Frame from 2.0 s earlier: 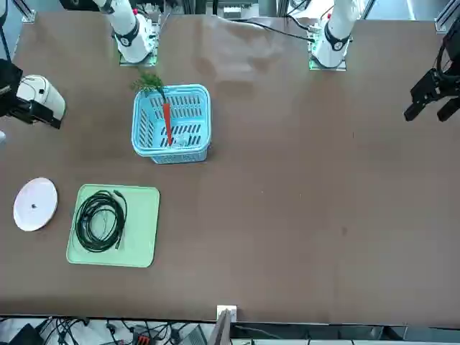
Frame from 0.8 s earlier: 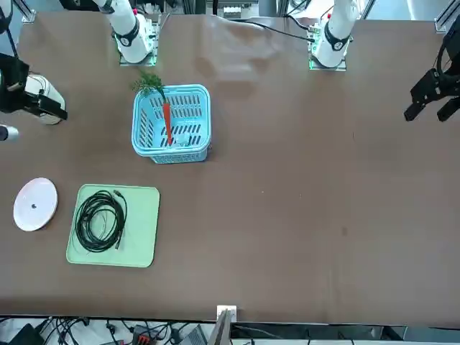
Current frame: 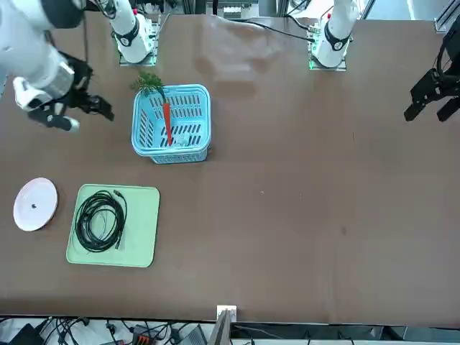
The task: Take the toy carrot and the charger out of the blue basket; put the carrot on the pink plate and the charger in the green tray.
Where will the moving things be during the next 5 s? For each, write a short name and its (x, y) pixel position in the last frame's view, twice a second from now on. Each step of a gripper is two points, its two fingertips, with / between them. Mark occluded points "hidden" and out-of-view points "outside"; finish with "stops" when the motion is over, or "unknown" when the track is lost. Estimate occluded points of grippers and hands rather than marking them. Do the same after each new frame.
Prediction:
left gripper: (113, 119)/(88, 112) (149, 118)/(128, 111) (163, 120)/(144, 115) (167, 117)/(149, 113) (172, 113)/(154, 110) (176, 111)/(159, 109) (176, 113)/(160, 111) stops

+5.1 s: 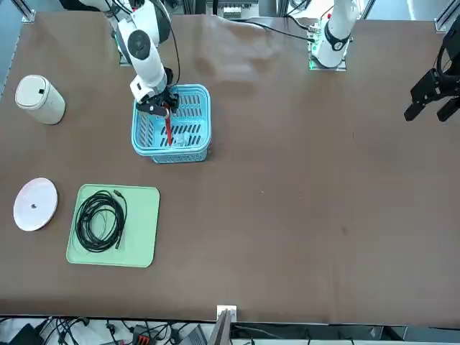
toy carrot: (162, 108) (162, 108) (163, 109) (163, 109) (155, 105) (134, 104) (91, 111) (56, 131) (26, 155) (14, 175) (13, 188)
left gripper: (175, 113)/(163, 111) (173, 113)/(165, 112) (173, 113)/(165, 113) (172, 112)/(164, 112) (164, 106)/(155, 105) (142, 104)/(133, 103) (100, 111)/(88, 110) (66, 132)/(54, 130) (36, 156)/(23, 155) (23, 174)/(10, 172) (22, 188)/(9, 187)

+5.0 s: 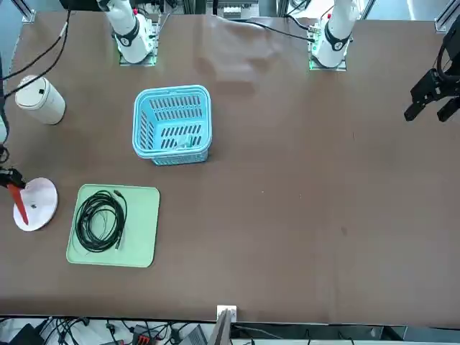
toy carrot: (13, 188) (15, 190) (18, 191) (20, 193) (30, 190) stops
left gripper: (22, 188)/(9, 187) (24, 189)/(11, 188) (27, 191)/(14, 190) (30, 193)/(17, 191) (34, 192)/(14, 192) (34, 191)/(12, 192) (46, 180)/(22, 179) (69, 158)/(45, 153) (92, 136)/(69, 128) (127, 121)/(105, 112) (156, 119)/(137, 112)

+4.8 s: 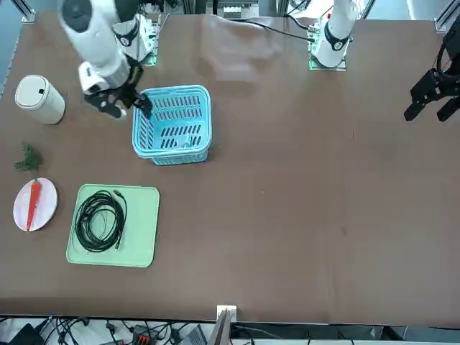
left gripper: (149, 117)/(129, 109) (163, 120)/(145, 114) (177, 123)/(161, 119) (185, 127)/(171, 124) (188, 131)/(174, 128) (191, 134)/(178, 132) (190, 138)/(177, 136) (191, 141)/(178, 139) stops

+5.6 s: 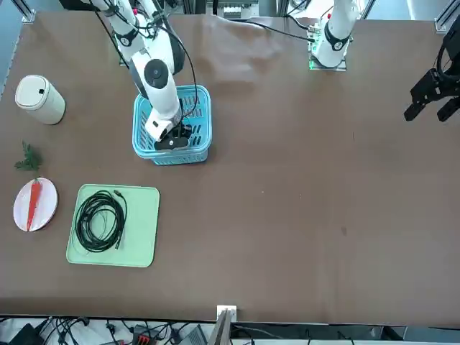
white charger with cable: hidden hidden hidden (161, 129) (151, 116) (147, 103) (122, 115) (111, 137) (107, 169) (109, 198) (118, 206)
left gripper: (185, 142)/(180, 141) (178, 135)/(172, 134) (171, 129)/(165, 128) (164, 122)/(158, 121) (154, 109)/(148, 108) (146, 92)/(140, 91) (119, 105)/(113, 104) (107, 128)/(101, 128) (103, 162)/(98, 161) (107, 192)/(101, 192) (116, 202)/(111, 202)

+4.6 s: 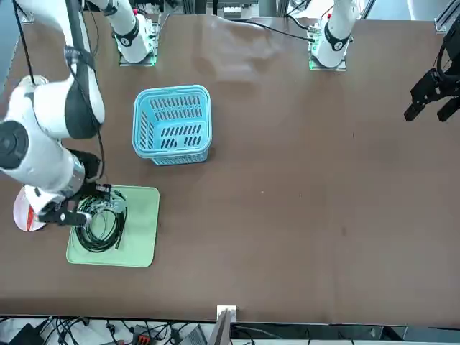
white charger with cable: (110, 205) (121, 206) (127, 208) (129, 211) (131, 214) stops
left gripper: (109, 199)/(103, 199) (119, 203)/(113, 203) (125, 206)/(118, 206) (126, 208)/(117, 209) (127, 210)/(116, 211) (126, 212)/(110, 213) (123, 213)/(101, 212) (73, 167)/(45, 167) (52, 126)/(22, 127) (69, 136)/(41, 135) (81, 147)/(55, 145)

